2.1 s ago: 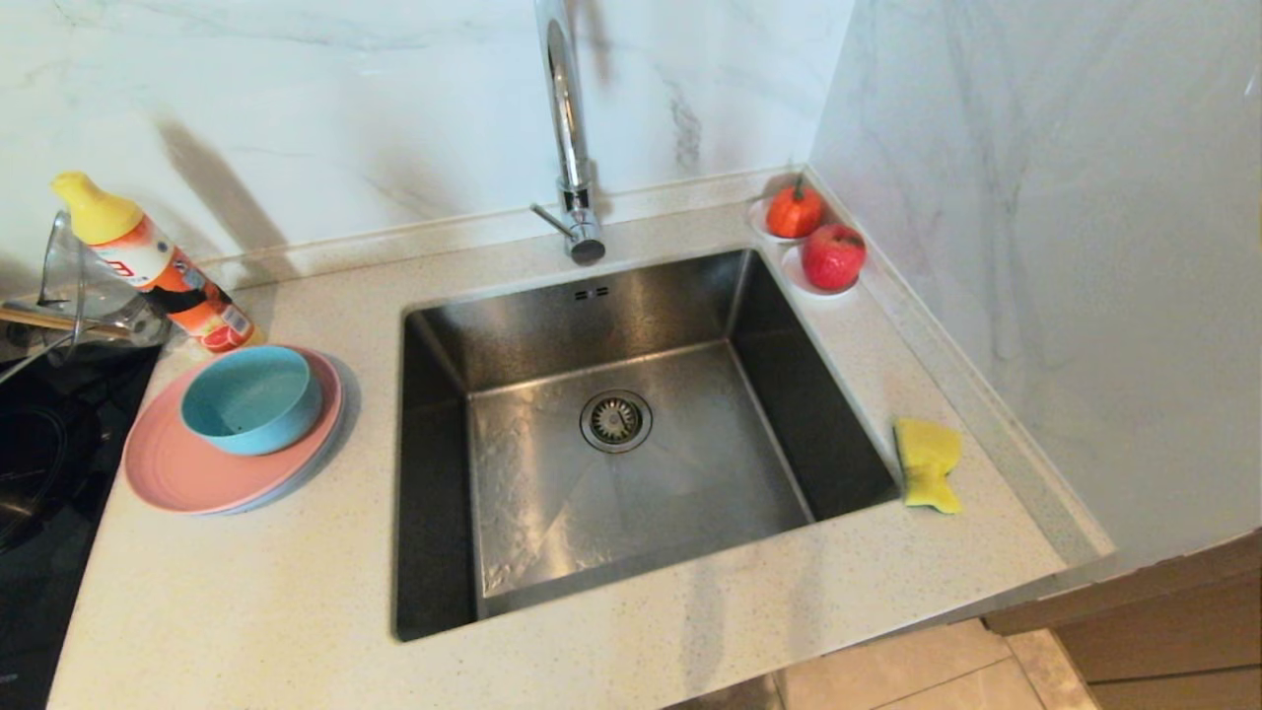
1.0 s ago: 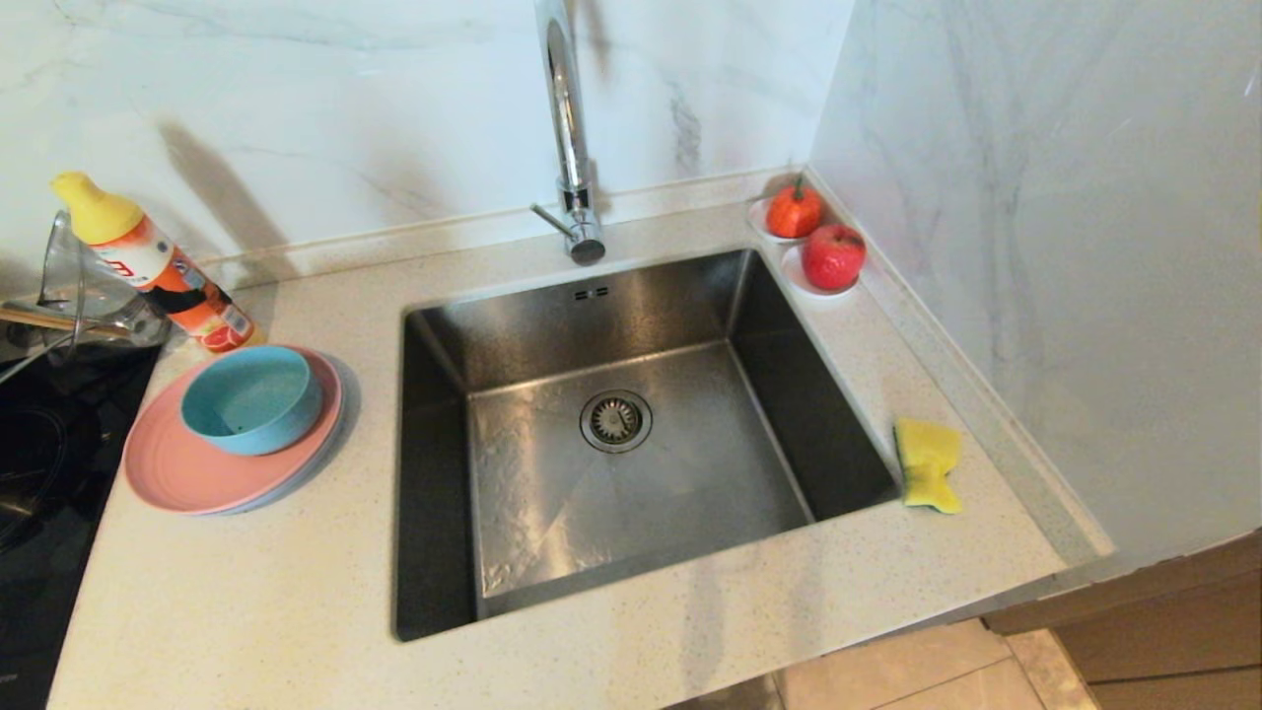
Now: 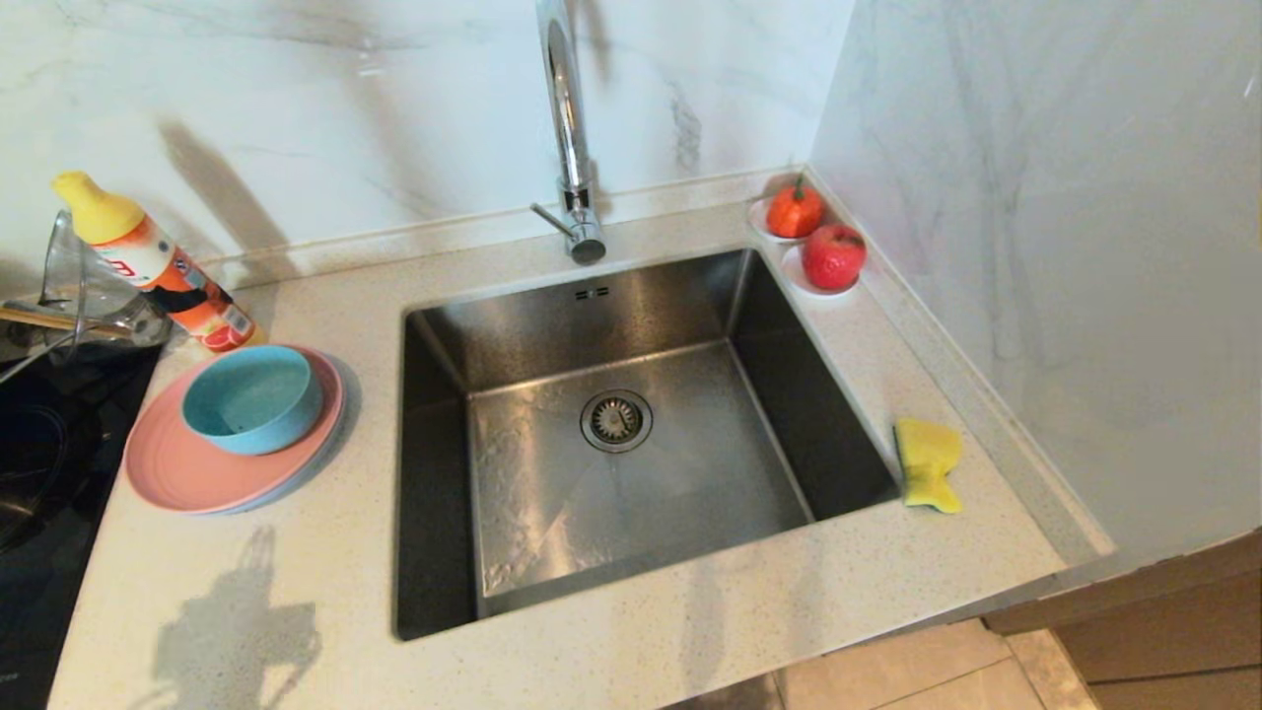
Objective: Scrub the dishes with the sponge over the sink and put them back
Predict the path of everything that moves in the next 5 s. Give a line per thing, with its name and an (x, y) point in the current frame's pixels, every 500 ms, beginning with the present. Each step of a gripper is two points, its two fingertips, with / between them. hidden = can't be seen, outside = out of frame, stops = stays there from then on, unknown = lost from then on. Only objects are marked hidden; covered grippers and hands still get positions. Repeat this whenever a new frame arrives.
robot's left gripper: outside outside (89, 292)/(91, 292) (145, 288)/(146, 288) (161, 294)/(187, 287) (144, 301)/(217, 277) (121, 320)/(213, 285) (122, 325)/(217, 288) (149, 317)/(238, 280) (174, 305)/(259, 271) (175, 291)/(259, 258)

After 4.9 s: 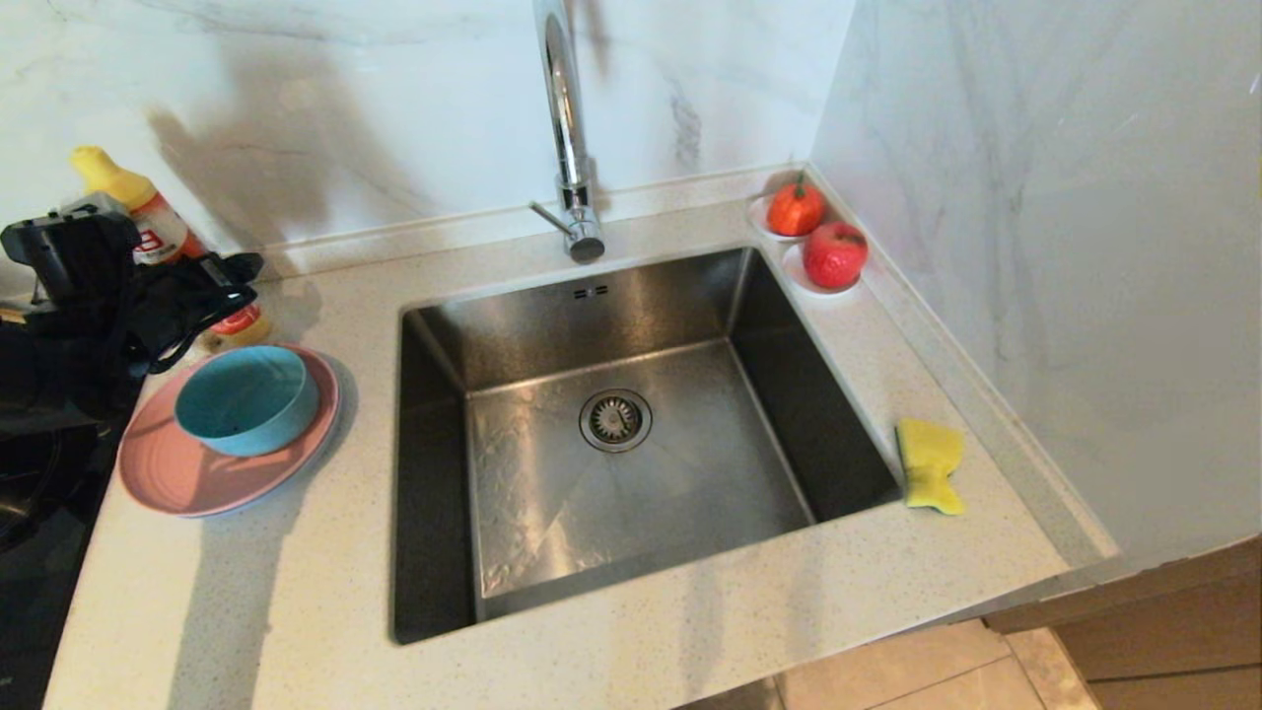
yellow dish soap bottle: (176, 252) (181, 249) (183, 245) (134, 176) (87, 81) (109, 17) (240, 9) (432, 26) (623, 43) (768, 116) (854, 246)
robot's left gripper: (174, 292)/(259, 258) (194, 291)/(252, 268) (208, 287)/(248, 271) (171, 232)/(215, 214) (89, 130)/(143, 109) outside outside outside outside (741, 183)/(829, 206) (788, 332)/(855, 376)

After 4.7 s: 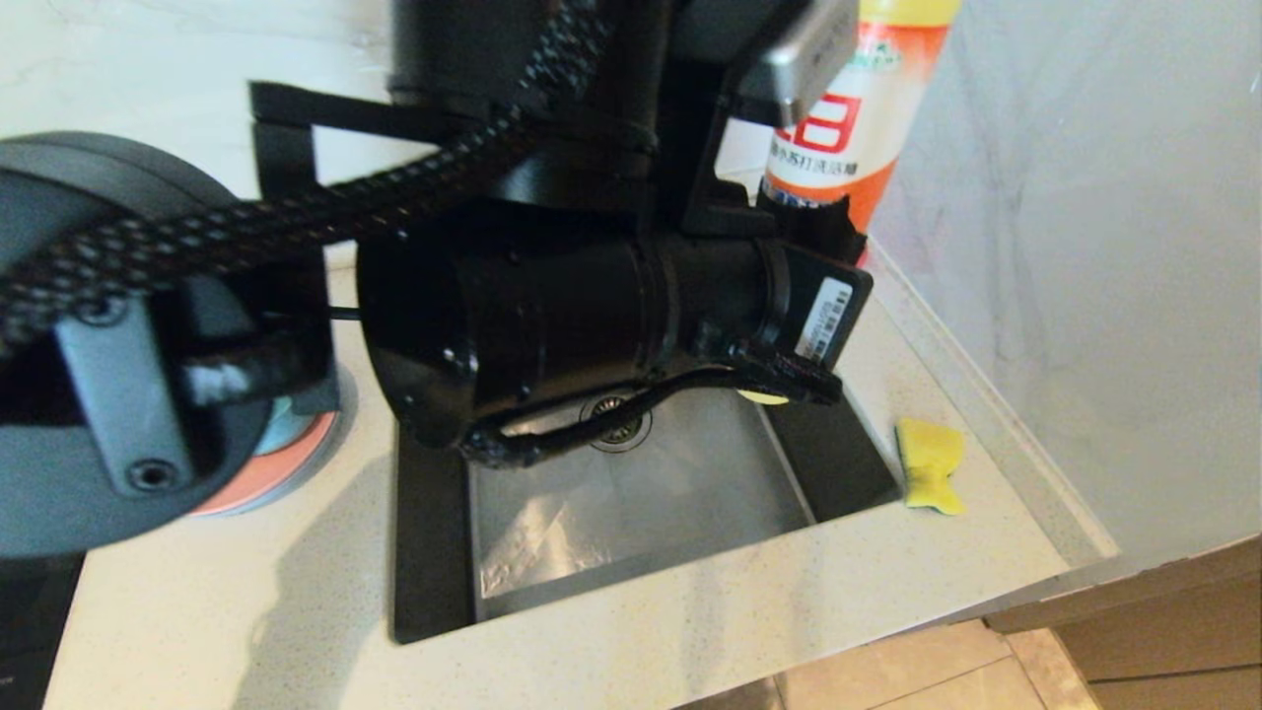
yellow dish soap bottle: (822, 174) (881, 310) (897, 381) (894, 429) (881, 457) (867, 481) (857, 497) (858, 517) (856, 545) (843, 550) (845, 551)
robot's left gripper: (772, 257)/(851, 292) (797, 365)/(857, 413) (784, 388)/(826, 442) (789, 410)/(816, 468) (815, 402)/(833, 461) (804, 430)/(812, 488) (770, 450)/(775, 504) (789, 475)/(792, 526) (785, 503)/(786, 552) stops

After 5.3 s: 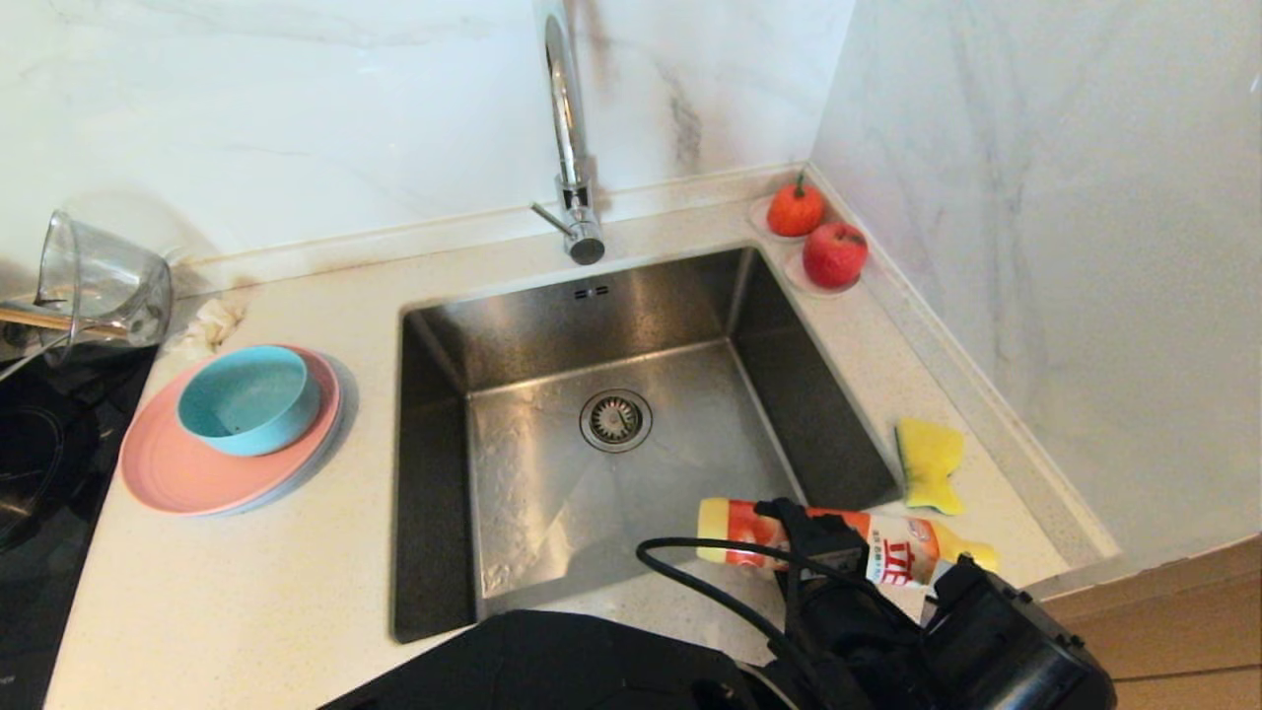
yellow dish soap bottle: (844, 544) (835, 532) (828, 517) (823, 504) (823, 496) (818, 490) (812, 492) (812, 493) (811, 493) (807, 491) (817, 456)
robot's left gripper: (785, 505)/(782, 548) (769, 496)/(768, 537) (755, 489)/(755, 527) (767, 486)/(767, 523) (766, 478)/(769, 512) (754, 479)/(757, 512) (749, 482)/(750, 515) (749, 486)/(749, 519) (748, 485)/(748, 519) (744, 479)/(746, 512) (751, 446)/(762, 479)

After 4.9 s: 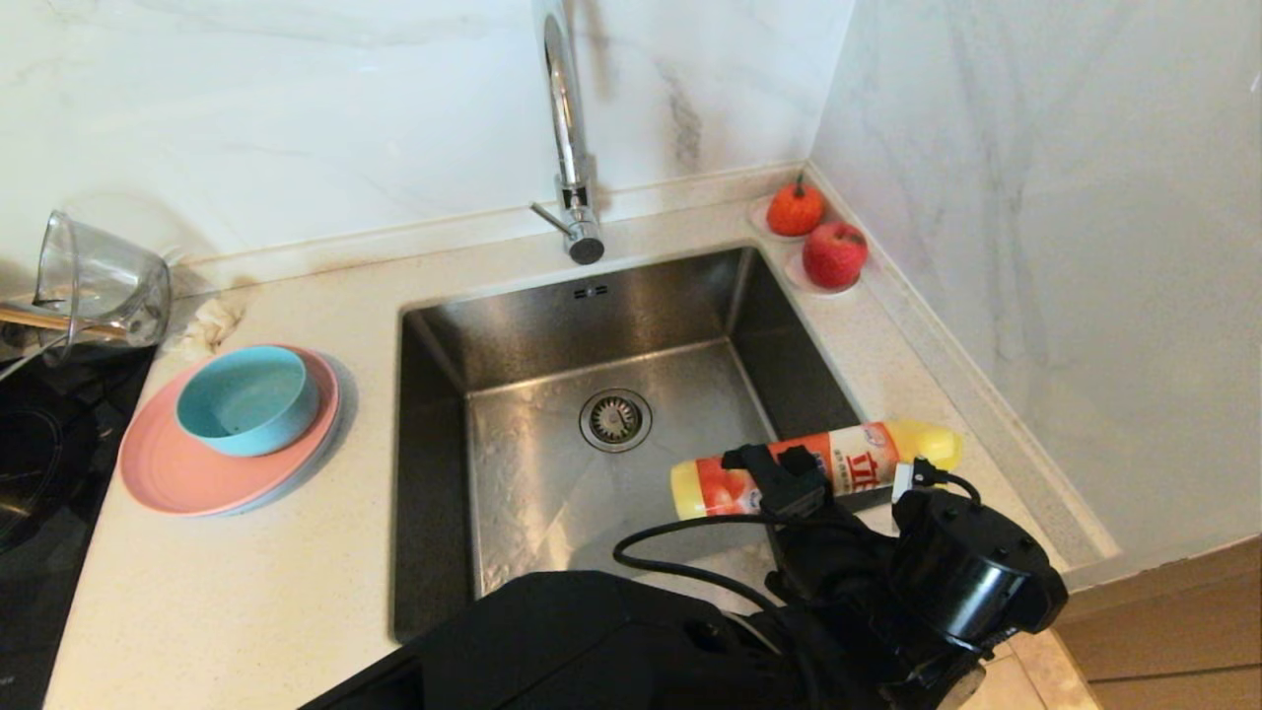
yellow dish soap bottle: (812, 469) (846, 373) (805, 212) (642, 44) hidden hidden hidden hidden (207, 0) (68, 0) (68, 104)
robot's left gripper: (749, 452)/(757, 485) (756, 379)/(782, 412) (742, 230)/(793, 265) outside outside outside outside outside outside outside (65, 136)/(124, 114)

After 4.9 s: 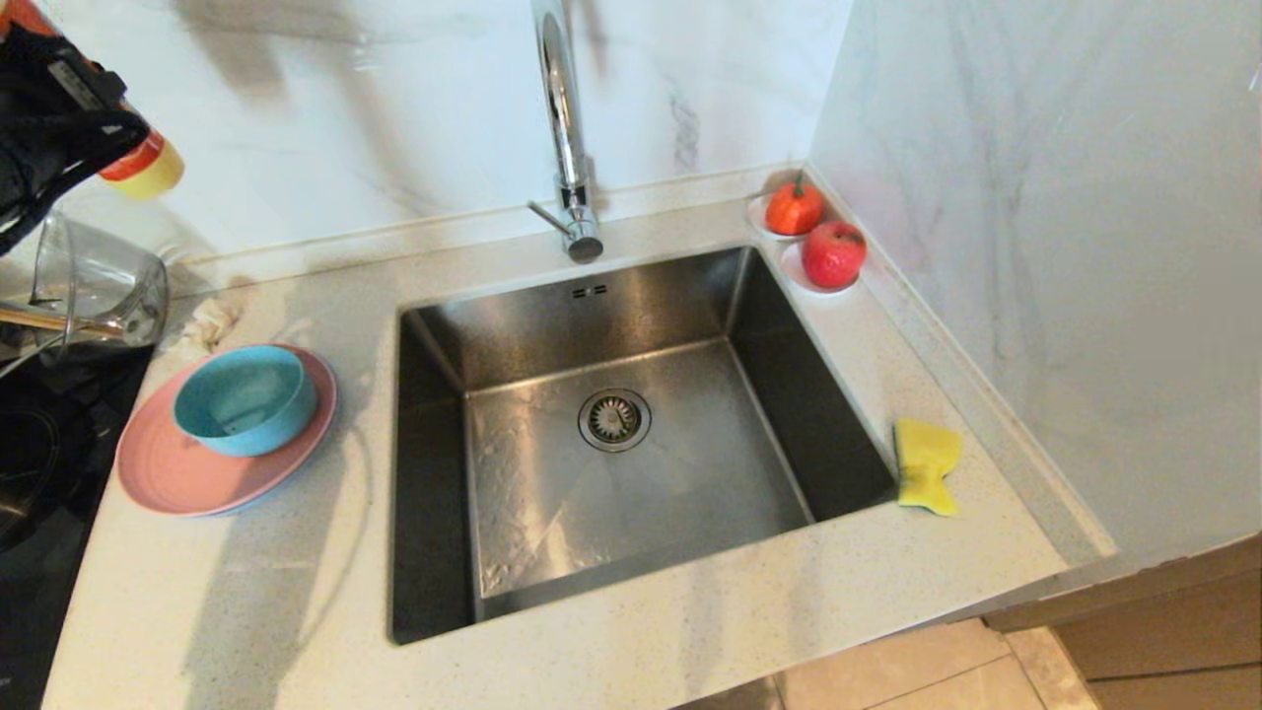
yellow dish soap bottle: (59, 83) (93, 162) (128, 221) (130, 237) (136, 235) (150, 240) (164, 246) (176, 250) (176, 250) (171, 249) (164, 247)
robot's left gripper: (50, 107)/(111, 83) (117, 211)/(169, 192) (149, 272)/(196, 253) (156, 285)/(199, 264) (161, 281)/(203, 261) (177, 298)/(217, 279) (171, 307)/(226, 280) (159, 306)/(234, 269) (156, 309)/(240, 268) (169, 300)/(230, 270) (178, 291)/(219, 270)

